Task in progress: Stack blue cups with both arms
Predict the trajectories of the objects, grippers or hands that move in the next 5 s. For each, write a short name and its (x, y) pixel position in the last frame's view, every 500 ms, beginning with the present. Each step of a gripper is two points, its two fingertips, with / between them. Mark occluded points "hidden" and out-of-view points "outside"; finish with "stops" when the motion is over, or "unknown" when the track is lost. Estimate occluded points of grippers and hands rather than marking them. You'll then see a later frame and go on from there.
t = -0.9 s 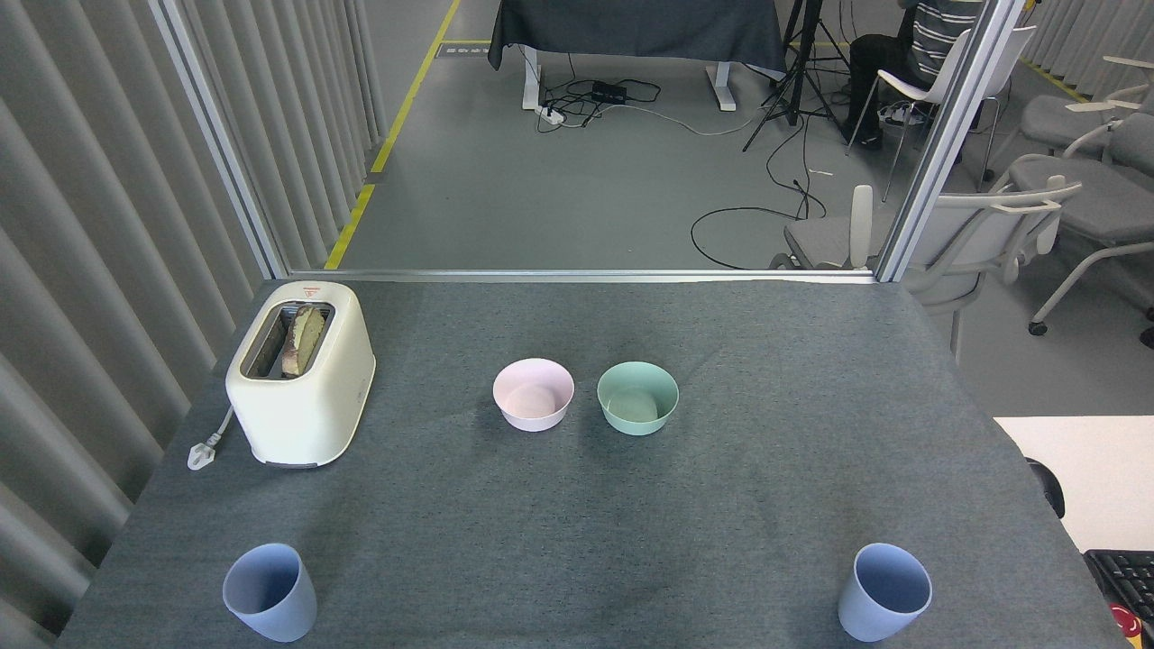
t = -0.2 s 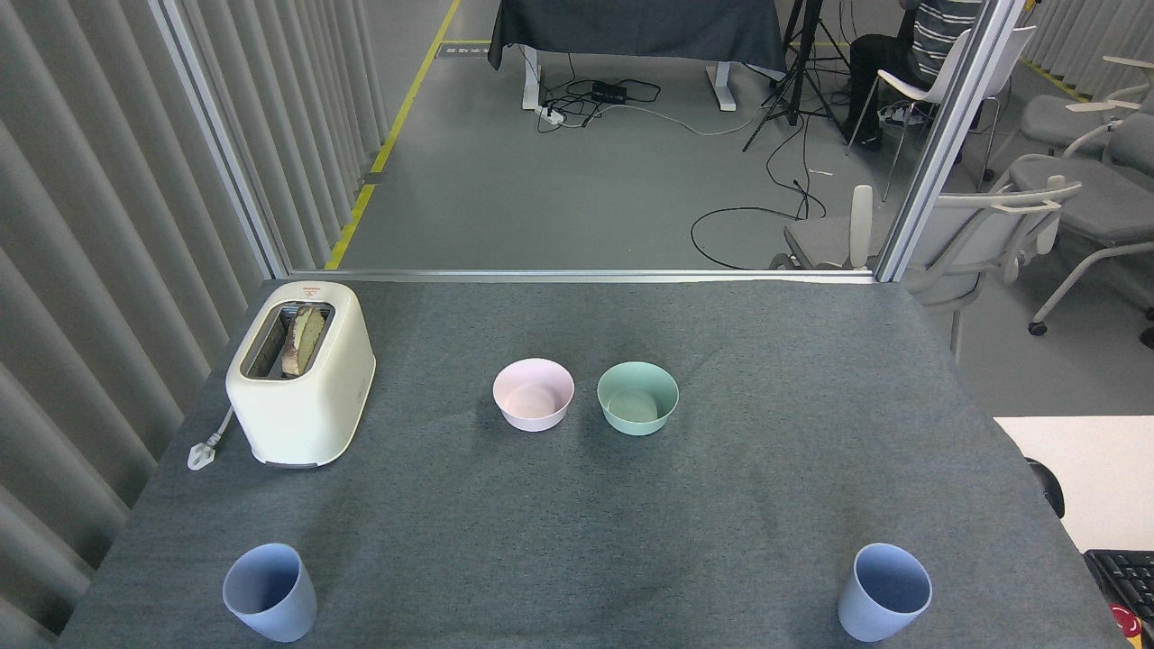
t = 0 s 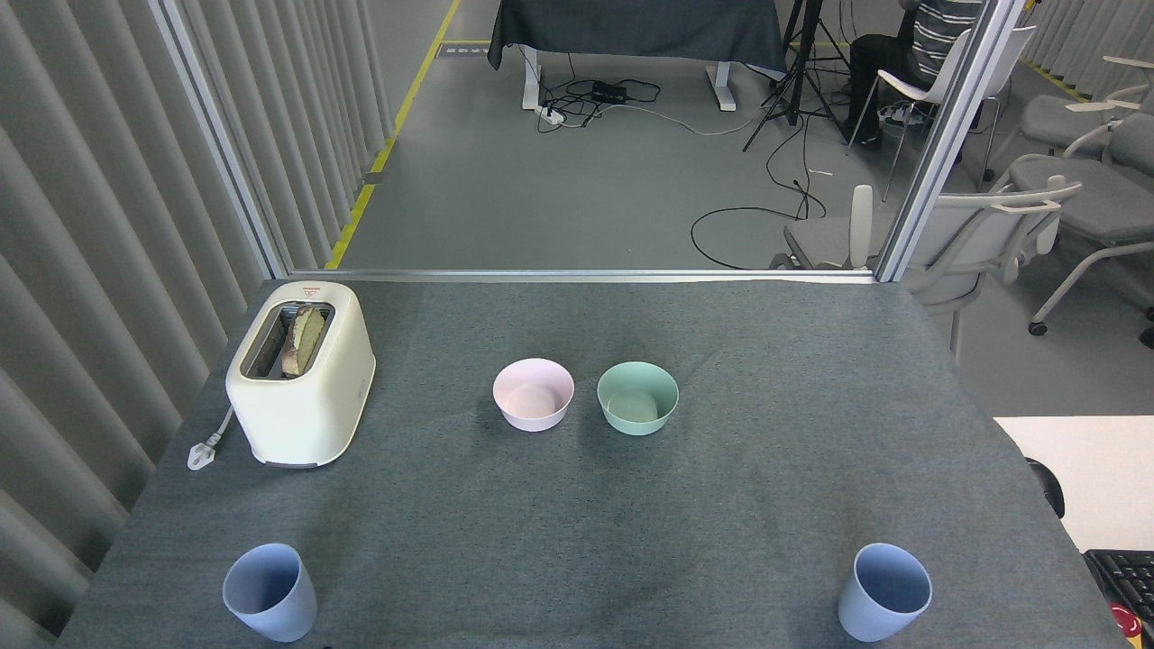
blue cup: (270, 591) (270, 591) (270, 591) (285, 579) (489, 557) (560, 564) stops
left gripper: outside (234, 633)/(328, 613) (230, 610)/(319, 588) (248, 592)/(331, 567) (453, 566)/(530, 558) (522, 565)/(596, 571) (526, 568)/(603, 584) (401, 632)/(489, 626) outside outside outside

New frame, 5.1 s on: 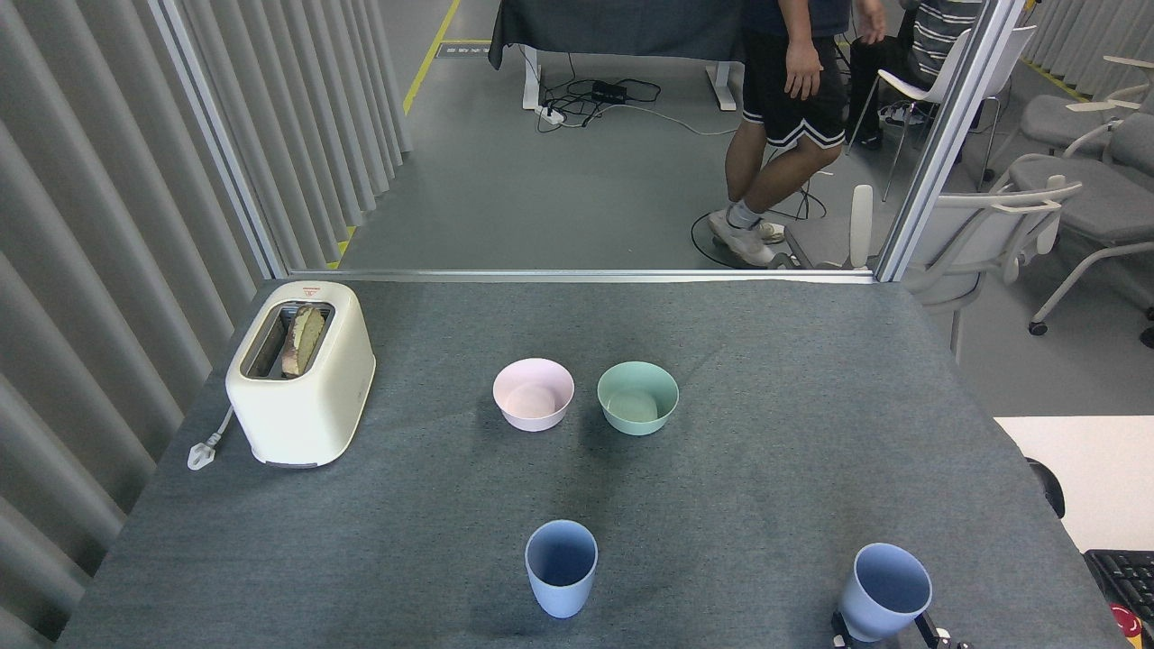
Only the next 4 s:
blue cup: (884, 591) (885, 584) (796, 481) (596, 464) (586, 492) (566, 507) (564, 522) (561, 538) (561, 544)
right gripper: (837, 617)/(920, 615) (838, 584)/(927, 598) (753, 477)/(839, 491) (552, 471)/(641, 467) (543, 499)/(633, 493) (524, 516)/(611, 507) (521, 532)/(610, 522) (557, 484)/(647, 469) outside

